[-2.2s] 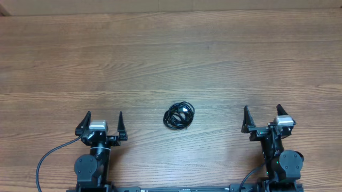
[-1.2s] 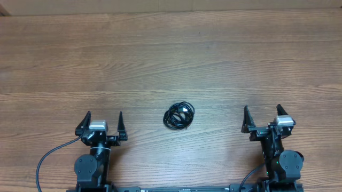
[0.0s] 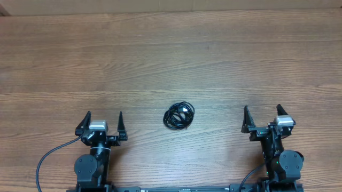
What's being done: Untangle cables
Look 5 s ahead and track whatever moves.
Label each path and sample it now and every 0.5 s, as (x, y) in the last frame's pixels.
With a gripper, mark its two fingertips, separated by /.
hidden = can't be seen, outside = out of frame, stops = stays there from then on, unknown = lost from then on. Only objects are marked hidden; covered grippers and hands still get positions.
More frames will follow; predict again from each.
robot's left gripper: (91, 112)/(120, 112) (91, 112)/(120, 112) (91, 112)/(120, 112) (91, 112)/(120, 112) (94, 114)/(119, 110) (103, 109)/(126, 110) (93, 108)/(123, 112) (127, 98)/(149, 111) (137, 100)/(164, 109) (151, 99)/(175, 109) (168, 102)/(181, 113)

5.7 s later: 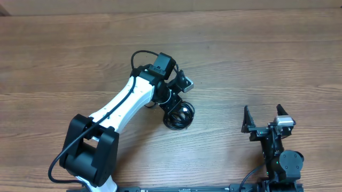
long coiled black cable: (179, 116) (181, 111) (177, 97) (176, 92) (175, 90) (170, 87) (171, 89) (170, 91) (164, 93) stops
short black USB cable: (179, 115) (181, 113) (176, 102) (176, 98) (177, 97) (175, 93) stops
robot's left gripper: (176, 106)/(178, 108) (183, 97)/(183, 97) (176, 74)/(177, 74) (169, 51)/(169, 51) (155, 21)/(155, 21) (137, 42)/(137, 42) (151, 48)/(152, 48) (128, 53)/(128, 53) (109, 55)/(127, 51) (119, 67)/(148, 60) (151, 87)/(171, 91)

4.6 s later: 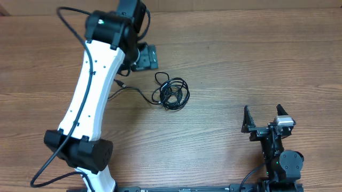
long coiled black cable: (162, 93) (162, 93) (162, 93) (162, 93) (162, 93) (162, 93) (166, 93) (174, 93) (180, 93) (175, 94) (171, 95)
short black USB cable: (173, 93) (173, 93) (173, 93) (173, 93) (173, 93) (172, 93) (175, 92) (180, 91) (182, 89) (179, 86) (175, 83)
robot's left gripper: (124, 72)/(152, 68) (158, 88)/(176, 93) (164, 96)/(181, 103) (168, 91)/(184, 98) (166, 90)/(182, 97) (166, 94)/(181, 101) (174, 93)/(174, 93) (180, 82)/(180, 82) (179, 77)/(179, 77) (173, 45)/(173, 45) (167, 23)/(167, 23)

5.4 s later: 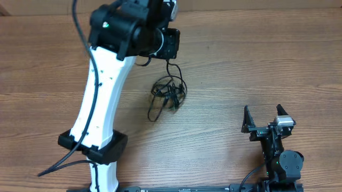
long coiled black cable: (167, 96) (156, 82) (172, 77) (177, 80) (158, 81) (150, 83) stops
short black USB cable: (172, 81) (159, 68) (166, 62) (170, 52) (157, 36) (165, 41) (184, 72) (196, 100) stops
robot's left gripper: (173, 48)/(173, 48) (145, 36)/(145, 36) (174, 29)/(174, 28) (156, 37)/(156, 37) (126, 15)/(126, 15) (153, 36)/(154, 36) (175, 50)/(175, 50) (201, 77)/(201, 77) (200, 76)/(200, 76) (202, 78)/(202, 78) (202, 78)/(202, 78)
robot's right gripper: (247, 108)/(276, 106) (247, 108)/(277, 106) (247, 108)/(277, 106) (247, 108)/(276, 106) (247, 108)/(277, 106) (247, 108)/(277, 106) (247, 108)/(277, 106) (228, 118)/(248, 109) (228, 128)/(244, 110) (235, 109)/(257, 101) (228, 107)/(244, 108)

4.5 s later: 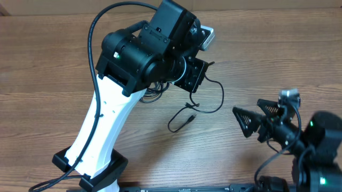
short black USB cable: (198, 103) (196, 102) (197, 102) (199, 102) (209, 104) (197, 99) (184, 93) (190, 97) (192, 102) stops
robot's left gripper: (202, 78)/(202, 78) (202, 78)/(202, 78) (202, 78)/(202, 78) (203, 78)/(203, 78) (214, 81)/(214, 81) (209, 77)/(209, 77) (189, 66)/(190, 66) (173, 62)/(192, 66) (167, 61)/(200, 67) (146, 53)/(180, 52) (147, 54)/(181, 53)
robot's right gripper: (235, 109)/(257, 101) (228, 107)/(244, 108) (220, 116)/(239, 115) (226, 99)/(249, 99) (215, 99)/(237, 98) (223, 98)/(232, 98) (223, 98)/(223, 98) (220, 82)/(220, 82) (217, 78)/(229, 82) (209, 74)/(227, 81) (210, 78)/(227, 83)

